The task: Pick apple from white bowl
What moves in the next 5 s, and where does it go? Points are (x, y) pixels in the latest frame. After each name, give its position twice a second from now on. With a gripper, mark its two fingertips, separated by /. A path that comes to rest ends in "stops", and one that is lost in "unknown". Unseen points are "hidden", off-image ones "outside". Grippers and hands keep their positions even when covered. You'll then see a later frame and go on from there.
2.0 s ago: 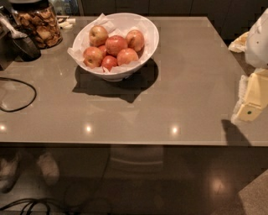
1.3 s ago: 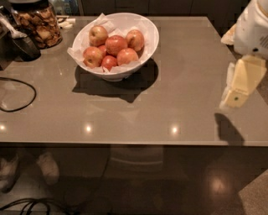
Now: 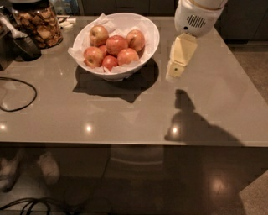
robot gripper: (170, 80)/(170, 69) (164, 78)/(164, 67) (151, 71)/(152, 60) (134, 62)/(136, 52) (118, 53)/(121, 44) (115, 47)/(119, 39) (119, 39)/(123, 32) (122, 41)/(127, 33) (122, 45)/(127, 36) (121, 50)/(128, 40) (122, 53)/(129, 42)

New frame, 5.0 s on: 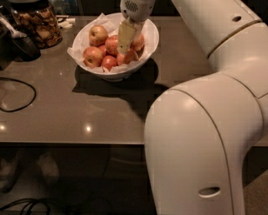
red apple: (128, 58) (128, 58) (128, 58) (128, 58) (128, 58) (128, 58) (128, 58) (127, 58) (126, 58) (126, 51) (127, 42)
robot gripper: (122, 53)/(129, 42) (122, 57)/(130, 45) (122, 60)/(132, 47) (122, 62)/(132, 49) (121, 65)/(132, 52) (122, 65)/(132, 52) (122, 66)/(132, 53) (121, 65)/(131, 53) (120, 64)/(129, 53) (120, 54)/(129, 45) (120, 45)/(130, 37)

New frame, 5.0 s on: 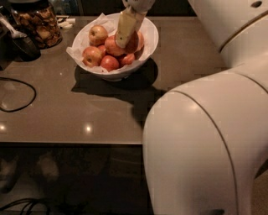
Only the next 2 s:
red apple: (127, 42) (125, 34) (122, 28) (116, 27) (110, 26)
robot gripper: (120, 45)/(130, 37) (119, 39)/(128, 30) (117, 32)/(125, 24) (112, 32)/(119, 23) (108, 32)/(113, 22)

